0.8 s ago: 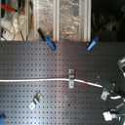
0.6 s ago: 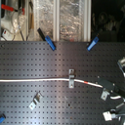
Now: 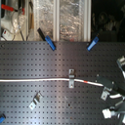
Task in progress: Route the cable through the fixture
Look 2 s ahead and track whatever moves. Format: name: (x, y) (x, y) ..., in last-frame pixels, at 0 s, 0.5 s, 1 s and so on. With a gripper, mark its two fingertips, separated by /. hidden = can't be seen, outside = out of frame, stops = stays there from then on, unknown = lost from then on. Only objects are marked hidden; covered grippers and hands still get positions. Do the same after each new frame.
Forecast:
white cable with red marker: (62, 79) (63, 79) (58, 79) (54, 79) (52, 79)
robot's right gripper: (119, 54)/(119, 53) (118, 49)/(119, 48) (110, 49)/(110, 48) (107, 47)/(107, 46) (99, 43)/(99, 42)

